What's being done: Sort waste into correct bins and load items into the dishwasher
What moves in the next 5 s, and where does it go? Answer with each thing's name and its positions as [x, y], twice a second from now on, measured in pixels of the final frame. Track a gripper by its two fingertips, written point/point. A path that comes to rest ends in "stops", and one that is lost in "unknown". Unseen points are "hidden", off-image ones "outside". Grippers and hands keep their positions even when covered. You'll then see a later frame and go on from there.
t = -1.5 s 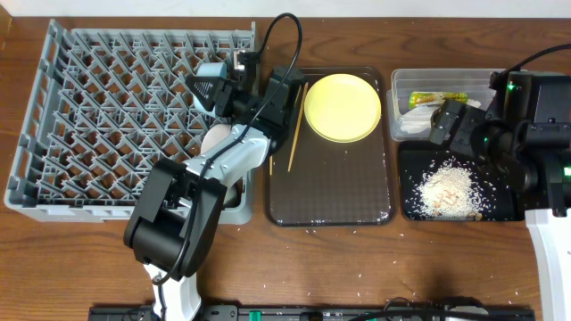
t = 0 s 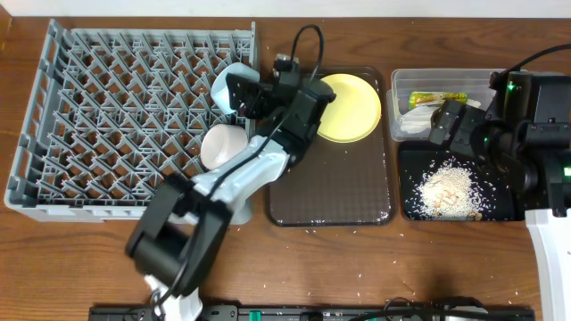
light blue bowl: [235, 87] [235, 87] [235, 87] hidden hidden hidden [228, 82] [217, 71] [219, 73] [228, 77] [228, 78]
robot's left gripper: [228, 74]/[260, 80] [288, 110]/[322, 108] [314, 142]/[335, 135] [269, 94]/[301, 104] [217, 71]/[252, 99] [229, 84]/[254, 106] [228, 80]/[247, 94] [214, 72]/[234, 81] [219, 74]/[240, 79] [203, 80]/[242, 87] [242, 99]/[275, 103]

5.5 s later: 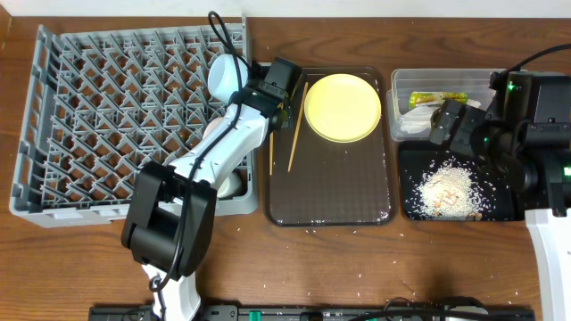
yellow plate: [343, 108] [343, 108] [343, 108] [343, 108] [343, 108] [344, 109] [353, 113] [358, 94] [286, 59] [199, 54] [163, 80]
robot's left gripper: [244, 109]/[276, 109] [244, 119]/[276, 119] [244, 119]/[276, 121] [282, 121]/[309, 118] [317, 134]/[337, 124] [323, 138]/[334, 130] [326, 138]/[327, 137] [318, 127]/[319, 126] [235, 60]/[236, 59] [144, 51]/[146, 51] [134, 41]/[136, 42]

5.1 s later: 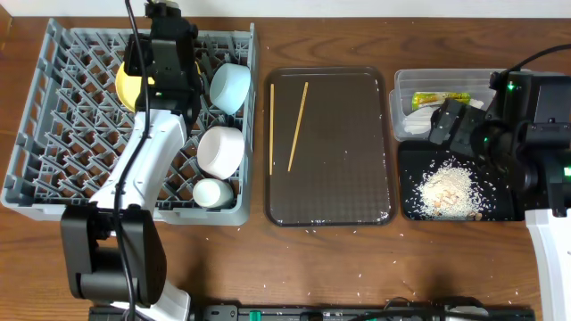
yellow plate: [158, 86] [155, 79] [155, 79] [154, 79] [148, 79] [149, 77] [157, 73] [165, 68] stops
robot's left gripper: [132, 39]/[134, 39] [171, 64]/[190, 65] [211, 83]/[217, 84] [204, 87]/[210, 87] [195, 86]/[202, 86] [188, 78]/[191, 78] [189, 85]/[191, 85] [191, 94]/[193, 94] [188, 92]/[191, 92] [173, 60]/[187, 60] [146, 74]/[159, 71]

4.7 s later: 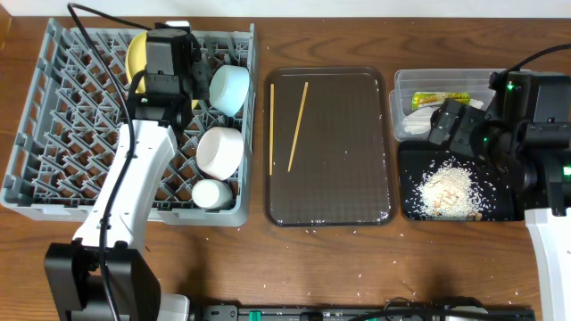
yellow plate: [161, 70] [161, 70] [164, 71] [178, 75] [184, 79] [179, 79] stops
wooden chopstick: [298, 127] [298, 127] [298, 127] [298, 127] [298, 127] [298, 127] [299, 127] [293, 111] [228, 115] [191, 137] [195, 152]
robot's left gripper: [176, 67]/[190, 66] [141, 69]/[154, 65] [271, 118]/[284, 119] [288, 115]/[305, 119] [289, 116]/[306, 120] [289, 125]/[305, 128] [296, 133]/[301, 134] [298, 128]/[299, 129] [213, 119]/[215, 119] [175, 142]/[184, 143] [191, 108]/[208, 109]

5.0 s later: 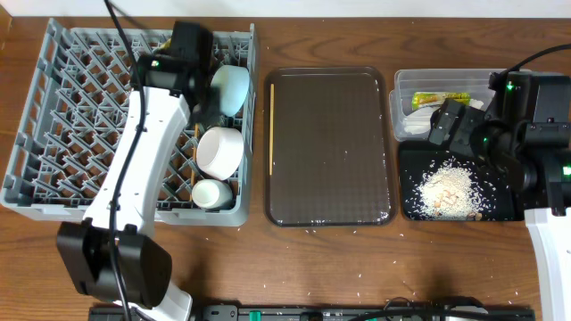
wooden chopstick: [271, 129] [271, 129] [271, 129] [271, 129] [271, 129] [271, 129] [271, 129] [273, 132] [276, 135] [241, 127] [186, 124]
robot's left gripper: [191, 108]/[208, 109] [284, 112]/[298, 116] [275, 113]/[289, 117] [265, 108]/[278, 111] [269, 108]/[282, 112] [269, 113]/[282, 117] [271, 120]/[282, 123] [272, 143]/[284, 145] [277, 149]/[279, 150] [259, 122]/[261, 122] [176, 135]/[178, 135]

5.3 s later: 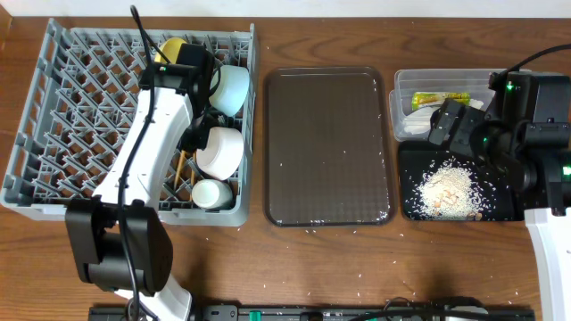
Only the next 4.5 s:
robot's left gripper: [170, 141]/[183, 144] [168, 137]/[194, 141] [154, 149]/[208, 157] [120, 173]/[183, 177] [112, 174]/[170, 170] [141, 178]/[191, 178] [149, 184]/[196, 183] stops

